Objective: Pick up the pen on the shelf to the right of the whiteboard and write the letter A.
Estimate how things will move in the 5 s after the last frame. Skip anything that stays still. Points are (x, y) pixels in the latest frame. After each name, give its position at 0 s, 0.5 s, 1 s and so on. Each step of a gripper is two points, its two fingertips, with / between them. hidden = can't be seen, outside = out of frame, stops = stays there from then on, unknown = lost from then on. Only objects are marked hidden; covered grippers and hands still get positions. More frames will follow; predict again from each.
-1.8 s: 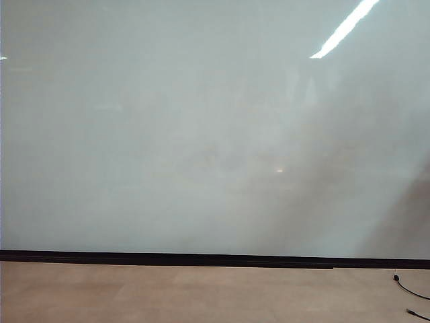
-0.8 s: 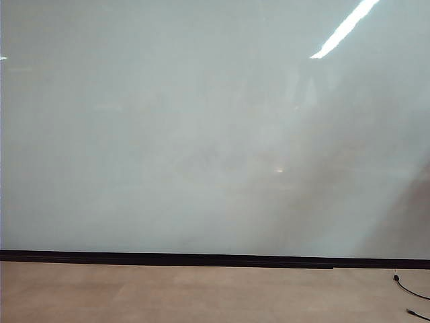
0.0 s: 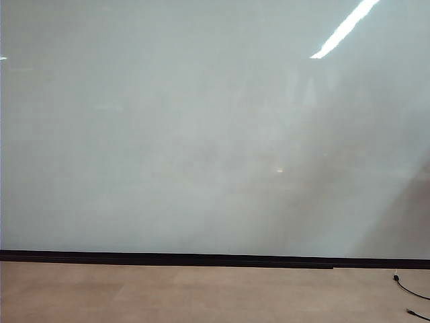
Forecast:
black and white marker pen: hidden hidden hidden hidden (357, 66) (308, 84) (253, 95) (248, 94) (248, 99) (249, 101) (254, 103)
robot's right gripper: outside outside outside outside (413, 54)/(418, 53) (293, 80)/(297, 80) (250, 86)/(253, 86) (248, 81)/(251, 80) (243, 99)/(246, 99) (246, 95)/(248, 94) (251, 98)/(254, 97)

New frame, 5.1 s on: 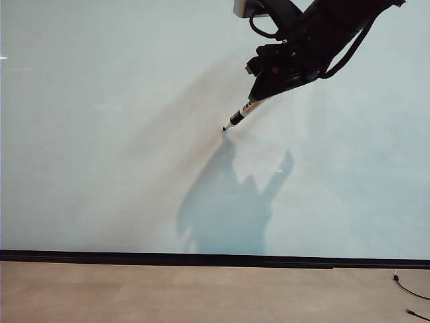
black and white marker pen: (254, 103) (254, 95) (258, 81) (263, 66) (268, 49) (270, 31) (268, 9) (277, 14) (278, 31) (268, 43) (273, 48)
robot's right gripper: (252, 98)/(255, 97) (252, 90)/(255, 90) (255, 75)/(259, 74) (260, 60)/(263, 59) (263, 44)/(266, 43) (268, 24)/(271, 23) (270, 16)/(273, 15) (278, 9)/(282, 8) (274, 18)/(278, 19) (267, 34)/(271, 36) (273, 37)/(277, 39)

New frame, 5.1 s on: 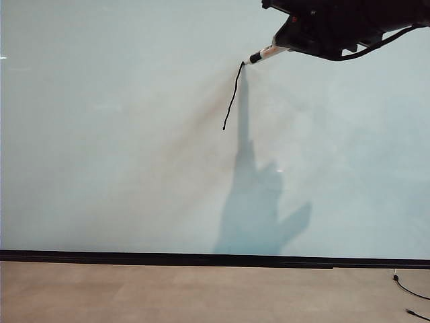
black and white marker pen: (274, 49) (266, 52) (266, 50) (271, 47) (274, 56) (282, 68) (290, 82) (294, 91) (300, 100) (305, 110) (307, 112)
robot's right gripper: (274, 39)/(278, 40) (266, 45)/(270, 47) (269, 42)/(273, 44) (274, 38)/(278, 40) (276, 49)/(280, 50) (283, 56)/(287, 57) (291, 81)/(295, 82) (293, 82)/(298, 83) (299, 93)/(303, 94) (304, 103)/(309, 103) (306, 104)/(310, 104)

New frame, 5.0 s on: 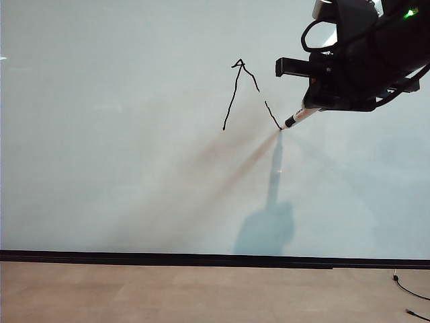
black and white marker pen: (307, 112) (285, 79) (260, 81) (260, 78) (264, 81) (274, 73) (280, 71) (287, 70) (309, 47) (369, 16) (422, 24)
robot's right gripper: (306, 104)/(310, 104) (279, 71)/(284, 71) (254, 79)/(258, 78) (256, 68)/(260, 68) (261, 74)/(265, 74) (271, 65)/(275, 65) (277, 65)/(282, 64) (283, 64)/(288, 64) (286, 36)/(291, 35) outside outside

